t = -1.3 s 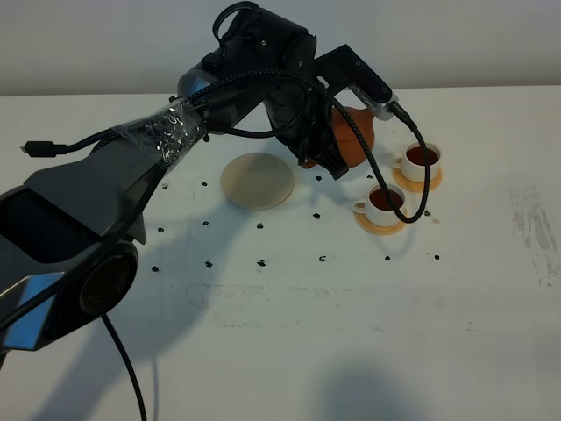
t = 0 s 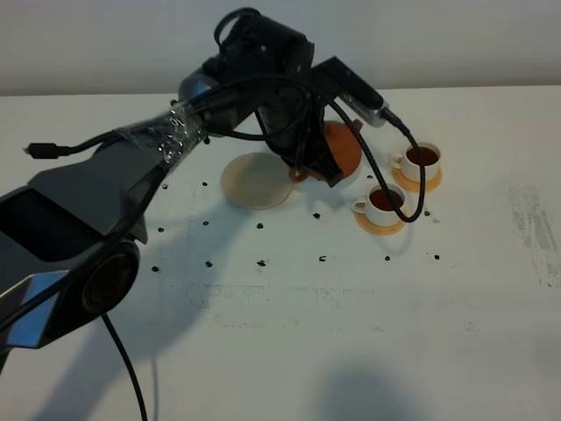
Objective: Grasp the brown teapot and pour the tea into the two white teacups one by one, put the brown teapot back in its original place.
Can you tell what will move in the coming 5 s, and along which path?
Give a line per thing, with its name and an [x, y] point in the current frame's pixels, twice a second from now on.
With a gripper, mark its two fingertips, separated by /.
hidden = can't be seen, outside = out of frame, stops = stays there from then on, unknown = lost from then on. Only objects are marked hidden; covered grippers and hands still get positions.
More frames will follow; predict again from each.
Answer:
brown teapot: [329, 151] [284, 139] [246, 142] [238, 164] [242, 172] stops
black robot gripper: [294, 169]/[303, 174] [248, 163]/[258, 168] [211, 166]/[222, 171] [207, 184]/[217, 189] [211, 192]/[221, 195] [211, 190]/[222, 195] [198, 186]/[215, 191] [123, 160]/[150, 160] outside outside outside

